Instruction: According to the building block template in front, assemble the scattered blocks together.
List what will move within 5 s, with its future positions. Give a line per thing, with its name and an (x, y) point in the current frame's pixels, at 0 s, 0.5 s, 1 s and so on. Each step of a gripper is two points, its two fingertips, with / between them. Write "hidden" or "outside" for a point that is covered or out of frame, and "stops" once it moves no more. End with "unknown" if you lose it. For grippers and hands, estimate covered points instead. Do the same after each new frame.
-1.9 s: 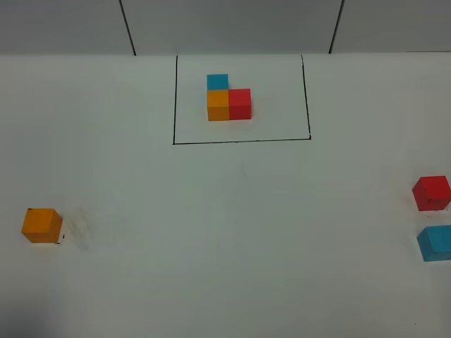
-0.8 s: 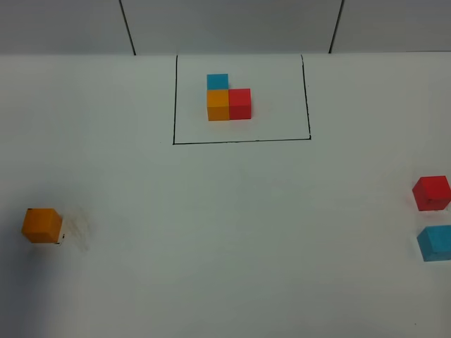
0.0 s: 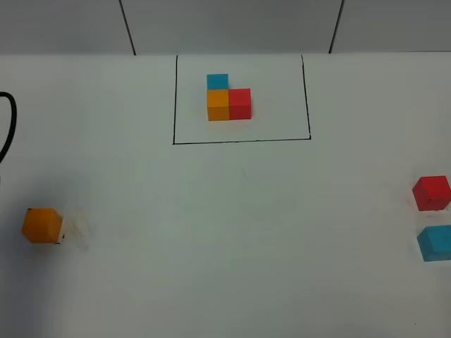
orange cube: (42, 225) (42, 225) (42, 225) (42, 225) (42, 225) (42, 225) (42, 225) (42, 225) (42, 225) (35, 220) (8, 192)
black robot gripper: outside outside (22, 207)/(2, 206) (55, 219)/(14, 216) (54, 230)/(15, 227) (59, 228)/(19, 225) (62, 226)/(21, 224) (63, 229)/(23, 227) (60, 235)/(23, 233) (51, 230)/(18, 228) (27, 202)/(1, 200)

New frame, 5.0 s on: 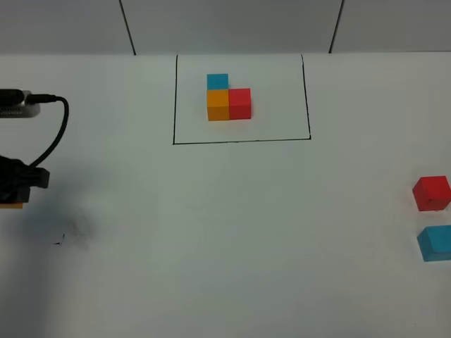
orange cube: (6, 190) (8, 187) (38, 184) (55, 204) (66, 221) (67, 212) (91, 201) (132, 181) (141, 190) (145, 201) (144, 199)
black robot gripper: (25, 199)/(0, 198) (27, 198)/(1, 192) (48, 206)/(24, 179) (60, 228)/(47, 195) (68, 245)/(65, 209) (71, 236)/(67, 200) (94, 223)/(90, 189) (136, 201)/(134, 169) (142, 209)/(144, 177) (141, 219)/(149, 188) (138, 218)/(148, 186)

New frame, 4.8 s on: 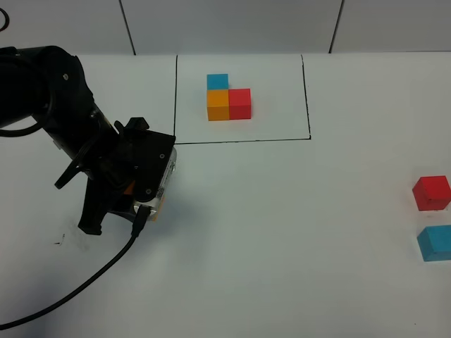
orange cube: (143, 200) (145, 197) (159, 187) (171, 184) (177, 186) (179, 188) (182, 187) (190, 185) (197, 185) (201, 188) (199, 194)
black robot gripper: (137, 218)/(148, 187) (139, 216)/(149, 185) (156, 205)/(162, 175) (169, 202)/(173, 172) (175, 203)/(179, 174) (177, 205)/(181, 176) (180, 204)/(183, 175) (188, 202)/(191, 173) (196, 203)/(199, 173) (199, 205)/(202, 176) (198, 210)/(202, 182)

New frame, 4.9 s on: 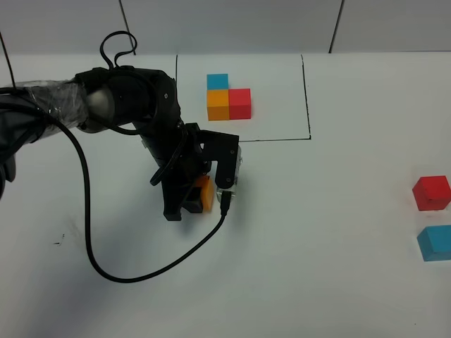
black robot gripper: (198, 210)/(202, 182) (198, 212)/(202, 183) (197, 213)/(202, 184) (198, 213)/(202, 184) (199, 214)/(201, 184) (200, 214)/(201, 184) (201, 214)/(200, 183) (200, 201)/(200, 168) (200, 189)/(199, 154) (198, 177)/(198, 140) (194, 173)/(191, 139)

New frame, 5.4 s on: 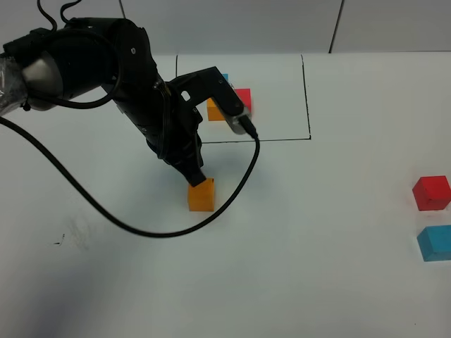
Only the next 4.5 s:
black robot gripper: (197, 183)/(180, 155) (178, 157)/(154, 142) (158, 131)/(128, 129) (113, 117)/(76, 126) (80, 120)/(39, 136) (80, 120)/(39, 137) (74, 118)/(34, 136) (68, 116)/(27, 135) outside outside

